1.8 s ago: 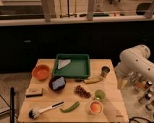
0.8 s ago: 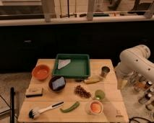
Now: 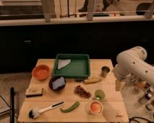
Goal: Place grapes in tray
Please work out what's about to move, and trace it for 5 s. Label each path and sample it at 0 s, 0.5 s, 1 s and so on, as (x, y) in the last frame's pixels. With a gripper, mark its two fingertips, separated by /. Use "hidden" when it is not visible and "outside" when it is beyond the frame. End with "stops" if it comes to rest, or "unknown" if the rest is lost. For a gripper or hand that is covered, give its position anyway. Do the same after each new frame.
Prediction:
robot's right gripper: (119, 90)/(115, 73) (114, 93)/(109, 75) (108, 95)/(102, 77) (103, 97)/(95, 79) (99, 97)/(91, 80) (96, 97)/(88, 80) (93, 97)/(85, 80) (92, 98)/(84, 82) (91, 100)/(84, 83) (90, 102)/(83, 86) (89, 103)/(81, 88)

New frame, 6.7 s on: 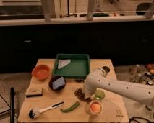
robot's right gripper: (86, 100)/(83, 92) (86, 97)/(85, 94) (86, 97)/(85, 94) (87, 101)/(83, 90) (88, 103)/(83, 87) (88, 103)/(83, 87) (86, 104)/(82, 88) (85, 104)/(82, 90) (84, 99)/(83, 94) (84, 96)/(84, 95) (85, 95)/(85, 94)

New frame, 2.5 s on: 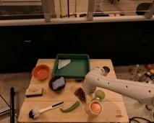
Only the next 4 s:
bunch of dark red grapes: (81, 95) (82, 95) (82, 95) (82, 95) (83, 95) (83, 94) (84, 94) stops
robot's right gripper: (88, 103)/(83, 87) (86, 104)/(82, 88) (85, 104)/(82, 90) (84, 99)/(83, 94) (84, 96)/(84, 95) (85, 95)/(85, 94) (86, 93)/(86, 92) (87, 94)/(86, 91) (88, 98)/(86, 88)

